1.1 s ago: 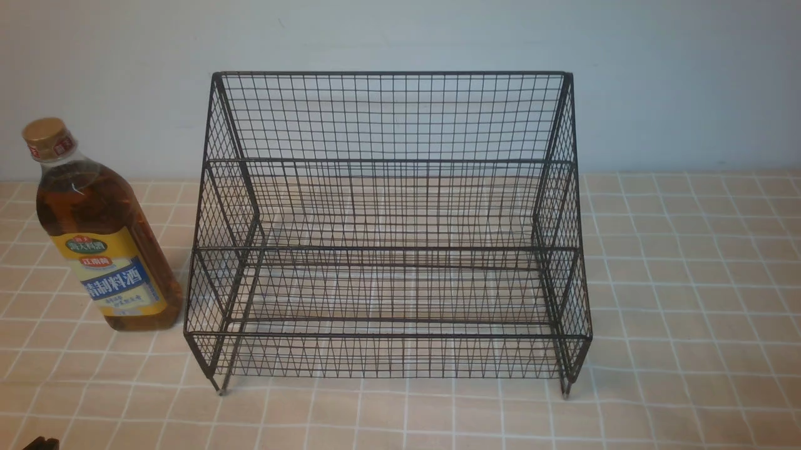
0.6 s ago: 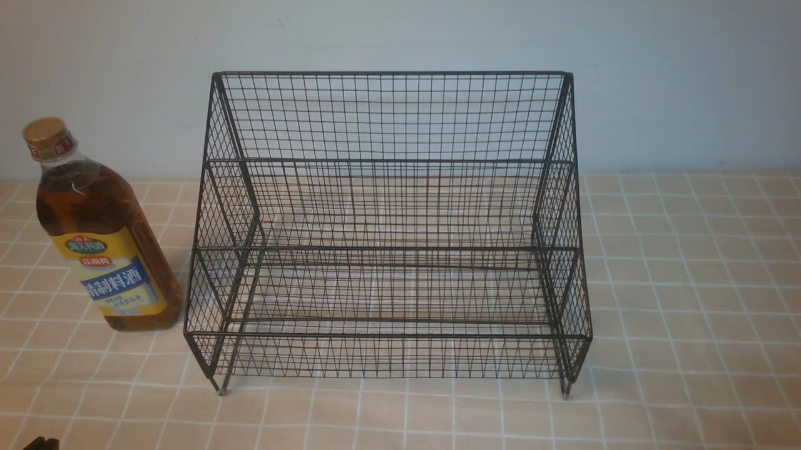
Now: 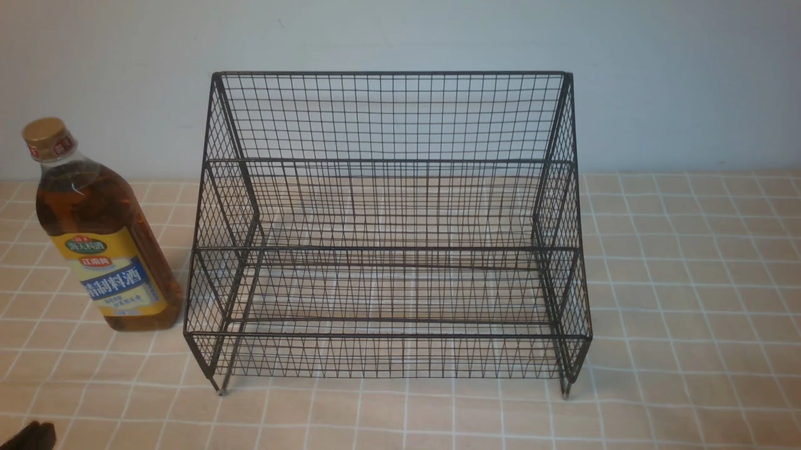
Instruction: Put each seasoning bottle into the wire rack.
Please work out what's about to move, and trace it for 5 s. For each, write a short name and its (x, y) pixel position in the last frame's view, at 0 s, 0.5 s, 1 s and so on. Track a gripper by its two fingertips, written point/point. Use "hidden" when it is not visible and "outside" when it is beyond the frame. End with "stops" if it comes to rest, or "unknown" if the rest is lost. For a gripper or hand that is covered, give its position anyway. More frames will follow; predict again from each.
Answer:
cooking wine bottle with yellow label: (106, 233) (106, 233) (106, 233) (106, 233) (106, 233) (98, 243) (62, 145) (139, 115) (220, 134) (227, 166) (240, 189)
robot's left gripper: (48, 440)/(48, 440) outside outside (8, 136)/(75, 121) (35, 137)/(95, 128) (53, 138)/(90, 134) outside outside outside (171, 35)/(206, 27) (205, 71)/(238, 66)

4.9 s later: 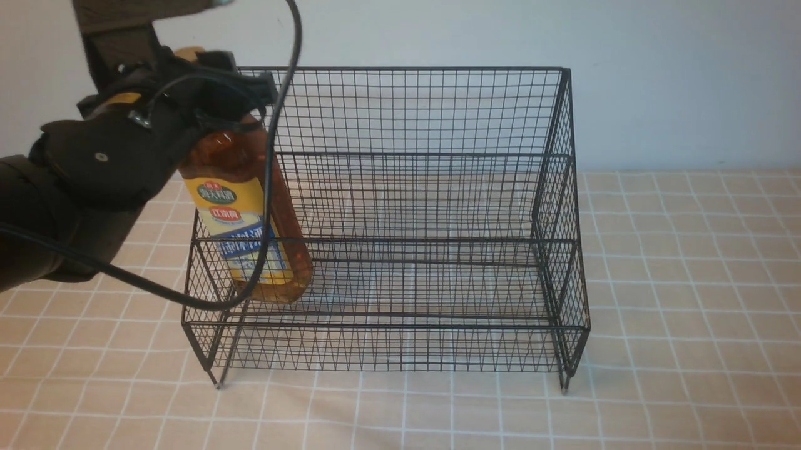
cooking wine bottle with yellow label: (239, 188) (248, 196) (265, 197) (277, 199) stops
robot's left gripper: (197, 64)/(231, 58) (208, 67)/(252, 69) (163, 28)/(222, 37) outside outside (202, 282)/(202, 282) outside outside (19, 416)/(19, 416) outside outside

